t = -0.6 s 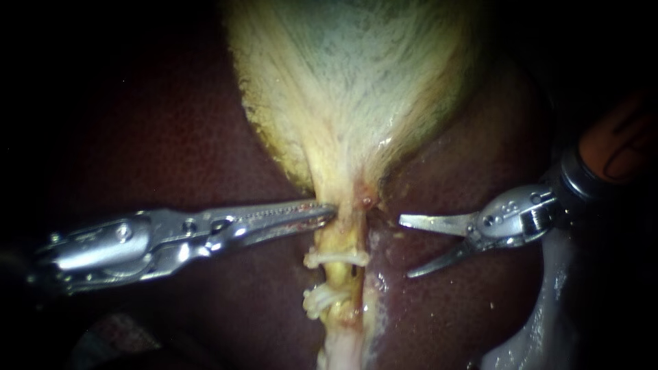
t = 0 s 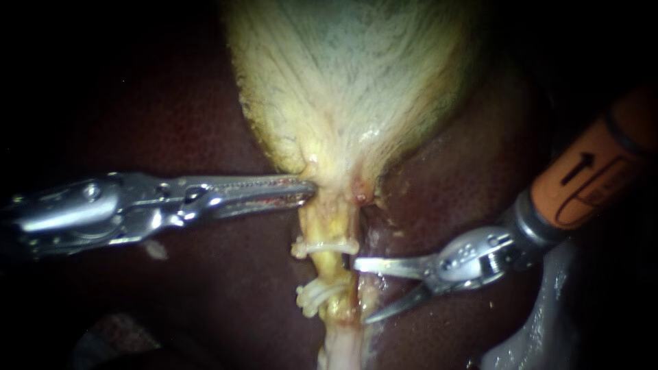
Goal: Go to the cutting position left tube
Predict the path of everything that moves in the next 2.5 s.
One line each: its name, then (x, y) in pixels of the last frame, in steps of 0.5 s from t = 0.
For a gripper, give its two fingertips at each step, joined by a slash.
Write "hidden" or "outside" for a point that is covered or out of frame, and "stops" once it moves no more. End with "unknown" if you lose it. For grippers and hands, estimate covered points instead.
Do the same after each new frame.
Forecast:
left gripper: (316, 186)/(314, 195) (311, 198)/(309, 206) (306, 209)/(304, 218) (306, 211)/(304, 219) (307, 210)/(305, 218) (307, 204)/(305, 213)
right gripper: (352, 263)/(364, 322) (342, 263)/(349, 318) (333, 263)/(334, 315) (304, 269)/(308, 320) (271, 277)/(278, 327) (266, 276)/(272, 325)

